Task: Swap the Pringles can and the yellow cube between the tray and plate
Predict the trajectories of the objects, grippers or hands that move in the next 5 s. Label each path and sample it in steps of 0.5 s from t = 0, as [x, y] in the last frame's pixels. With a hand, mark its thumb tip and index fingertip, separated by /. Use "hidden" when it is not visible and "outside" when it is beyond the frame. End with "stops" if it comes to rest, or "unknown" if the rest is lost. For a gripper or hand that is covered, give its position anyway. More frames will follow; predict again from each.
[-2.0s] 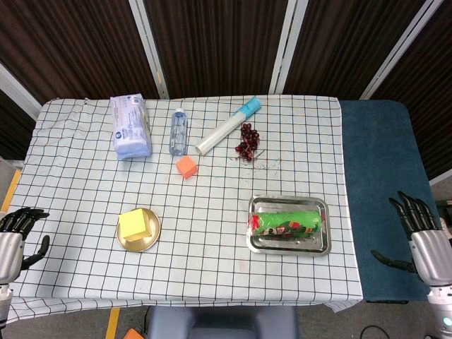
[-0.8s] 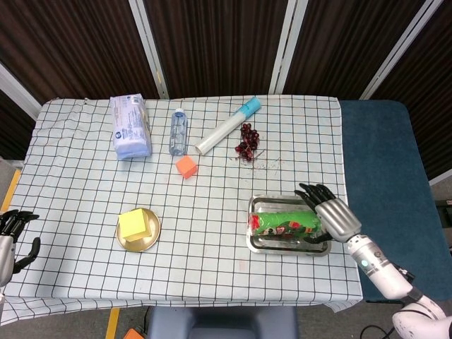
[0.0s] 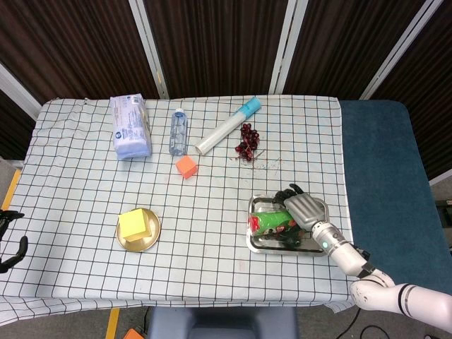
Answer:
green Pringles can: [283, 222] [266, 206] [219, 199] [198, 191] [191, 190] stops
left robot hand: [25, 237]/[24, 215] [27, 237]/[28, 215] [23, 238]/[23, 216] [19, 238]/[19, 218] [24, 239]/[25, 218] [39, 242]/[41, 219] [65, 242]/[64, 208] [104, 242]/[107, 203] [125, 243]/[130, 205] [127, 235]/[132, 199] [127, 233]/[131, 198]
right robot hand: [278, 235]/[273, 201] [270, 215]/[261, 190] [217, 210]/[213, 182] [198, 202]/[191, 172] [211, 205]/[195, 166] [274, 218]/[261, 171] [368, 236]/[381, 188] [365, 244]/[380, 194] [363, 248]/[376, 198] [361, 250]/[373, 200] [359, 252]/[369, 201]

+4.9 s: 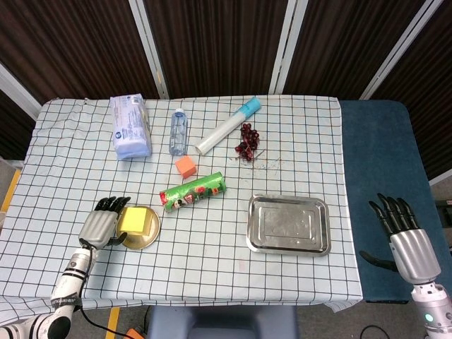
green Pringles can: [193, 191] [193, 191] [193, 191] [193, 191] [193, 191] [193, 191] [193, 191] [192, 190] [190, 186] [154, 196] [132, 212]
yellow cube: [136, 221] [142, 219] [173, 230] [193, 242] stops
left robot hand: [126, 234]/[130, 198] [131, 231]/[136, 200] [161, 240]/[170, 212] [181, 250]/[194, 221] [167, 246]/[180, 213] [167, 223]/[179, 189] [179, 212]/[189, 179] [183, 207]/[191, 178] [180, 201]/[186, 175] [141, 215]/[147, 187] [120, 230]/[125, 202]
right robot hand: [359, 252]/[369, 201] [358, 253]/[368, 202] [359, 255]/[370, 204] [360, 257]/[370, 206] [360, 259]/[369, 207] [359, 260]/[367, 209] [357, 261]/[364, 210] stops

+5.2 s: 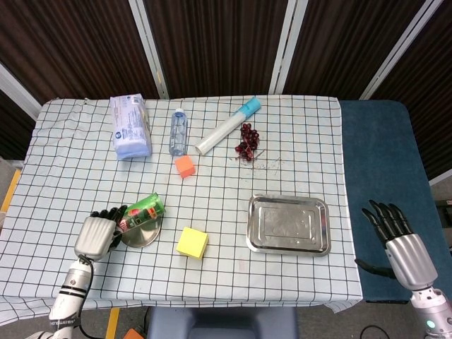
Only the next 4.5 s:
green Pringles can: [133, 216] [128, 221] stops
yellow cube: [192, 243] [192, 243] [192, 243] [192, 243] [192, 243] [191, 243] [194, 235] [234, 228] [299, 223] [308, 228]
left robot hand: [121, 234]/[126, 206] [103, 237]/[107, 208] [74, 238]/[74, 207] [38, 242]/[35, 214] [40, 245]/[39, 219] [44, 247]/[44, 221] [47, 248]/[48, 222] [49, 249]/[50, 223] [52, 250]/[53, 224] [53, 251]/[55, 225]
right robot hand: [355, 260]/[362, 208] [354, 258]/[360, 207] [337, 258]/[338, 208] [269, 266]/[252, 218] [211, 272]/[188, 228] [195, 265]/[178, 228] [194, 252]/[182, 219] [233, 244]/[225, 211] [295, 240]/[292, 205] [324, 236]/[323, 190]

